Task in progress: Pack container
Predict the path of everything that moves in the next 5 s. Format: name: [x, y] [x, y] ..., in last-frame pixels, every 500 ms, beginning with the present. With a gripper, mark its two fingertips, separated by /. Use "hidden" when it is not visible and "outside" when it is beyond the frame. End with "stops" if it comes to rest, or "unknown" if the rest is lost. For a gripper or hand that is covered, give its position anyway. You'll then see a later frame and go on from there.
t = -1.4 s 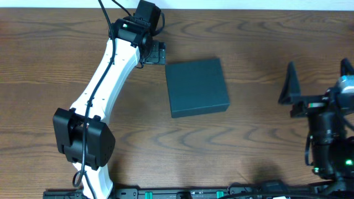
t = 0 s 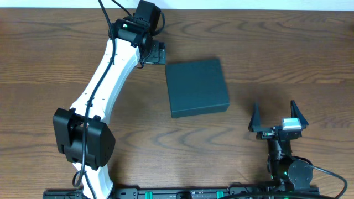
left gripper: [132, 54]/[161, 55] [132, 54]/[161, 55] [132, 54]/[161, 55] [132, 54]/[161, 55] [132, 54]/[161, 55] [132, 54]/[161, 55] [127, 43]/[160, 45] [0, 4]/[50, 0] [0, 91]/[27, 64] [22, 107]/[53, 82] [44, 123]/[80, 101]
right gripper: [256, 102]/[293, 100] [257, 106]/[293, 103] [252, 107]/[284, 107] [245, 112]/[277, 108] stops

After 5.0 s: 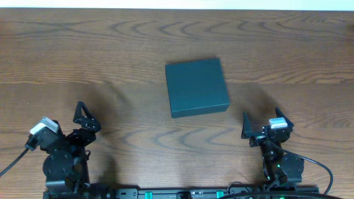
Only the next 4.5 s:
left gripper: [44, 123]/[80, 101] [57, 123]/[89, 104] [64, 122]/[95, 105] [68, 122]/[99, 106] [68, 122]/[99, 106] [70, 121]/[102, 107] [75, 116]/[108, 109] [78, 112]/[113, 111] stops

